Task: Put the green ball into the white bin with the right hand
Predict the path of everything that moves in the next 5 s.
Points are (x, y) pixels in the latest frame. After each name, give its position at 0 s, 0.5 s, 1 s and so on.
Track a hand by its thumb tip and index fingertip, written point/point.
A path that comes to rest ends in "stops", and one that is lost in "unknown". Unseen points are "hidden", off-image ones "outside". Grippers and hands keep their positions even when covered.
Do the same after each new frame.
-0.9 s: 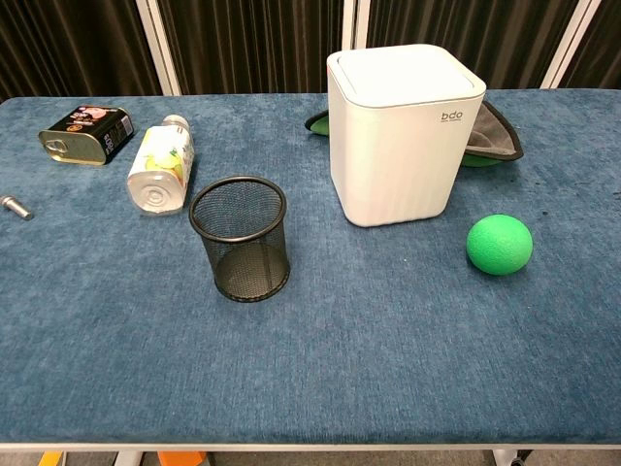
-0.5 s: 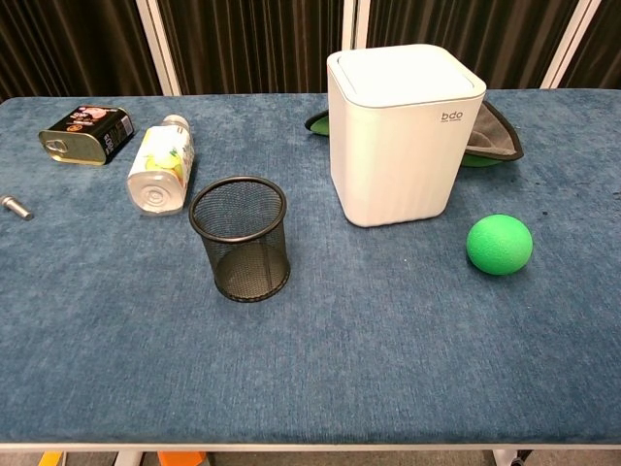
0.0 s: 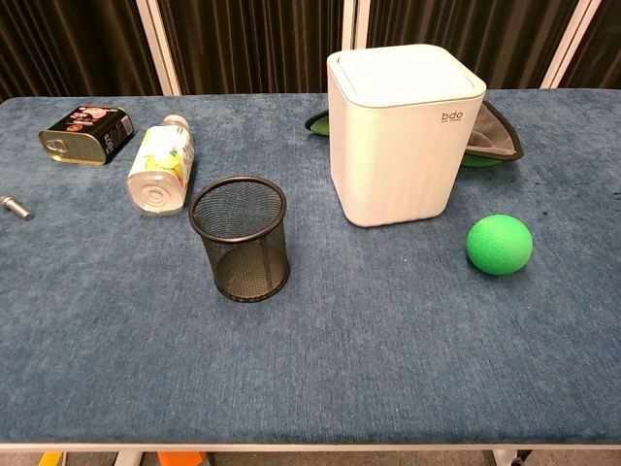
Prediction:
green ball: (499, 245) (499, 245) (499, 245) (499, 245) (499, 245) (499, 245) (497, 248) (503, 230) (560, 57) (475, 16) hidden
white bin lid: (405, 74) (405, 74) (405, 74) (393, 47) (388, 29) stops
white and black robot hand: outside (432, 130)/(397, 79) (432, 137)/(397, 83) (473, 124)/(421, 36) (552, 231)/(479, 135) (525, 281)/(462, 215) (514, 278)/(459, 229) (517, 257)/(466, 208) outside (488, 46)/(439, 0) (505, 67)/(456, 0)

